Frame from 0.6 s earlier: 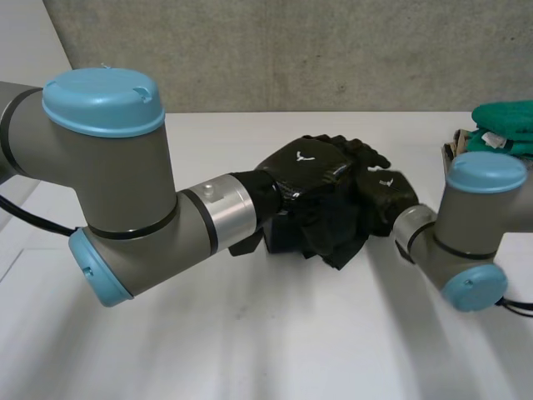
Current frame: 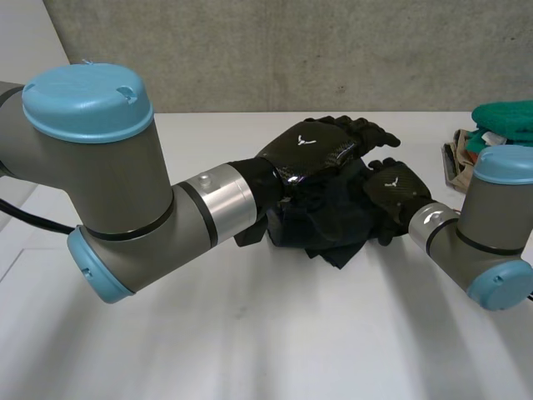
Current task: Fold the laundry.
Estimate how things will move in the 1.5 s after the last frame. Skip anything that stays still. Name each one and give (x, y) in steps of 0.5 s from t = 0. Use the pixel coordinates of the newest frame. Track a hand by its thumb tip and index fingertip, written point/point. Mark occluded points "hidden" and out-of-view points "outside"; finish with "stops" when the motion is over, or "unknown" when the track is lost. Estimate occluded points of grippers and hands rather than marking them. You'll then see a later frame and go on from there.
dark folded garment: (321, 208) (318, 205) (346, 163) (473, 33)
left robot hand: (335, 236)/(398, 143) (320, 237)/(381, 144) (317, 214)/(375, 114) (311, 151)/(365, 27)
right robot hand: (355, 218)/(351, 177) (338, 216)/(330, 181) (331, 196)/(323, 165) outside

